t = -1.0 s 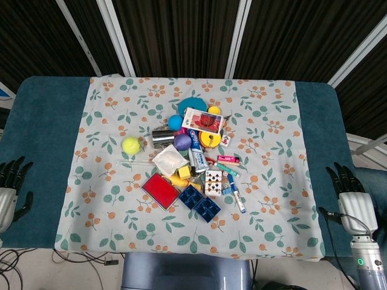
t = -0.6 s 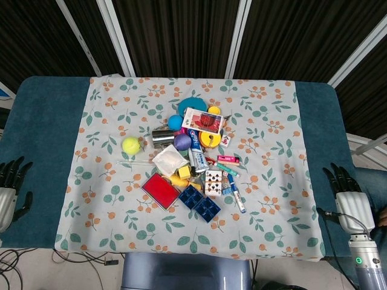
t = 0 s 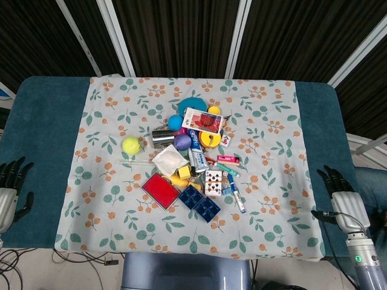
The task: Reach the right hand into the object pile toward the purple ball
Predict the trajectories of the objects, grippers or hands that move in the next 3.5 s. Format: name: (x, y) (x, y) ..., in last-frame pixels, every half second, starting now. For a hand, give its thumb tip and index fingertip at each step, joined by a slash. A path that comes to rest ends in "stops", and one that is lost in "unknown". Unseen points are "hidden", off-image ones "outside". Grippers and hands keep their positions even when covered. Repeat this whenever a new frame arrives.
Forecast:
right robot hand: (311, 211)/(317, 170) (279, 188)/(276, 147) (232, 174)/(224, 135) (203, 164)/(193, 126) (194, 169)/(183, 128) (190, 172)/(175, 135) (191, 171)/(176, 139) (193, 170)/(180, 134)

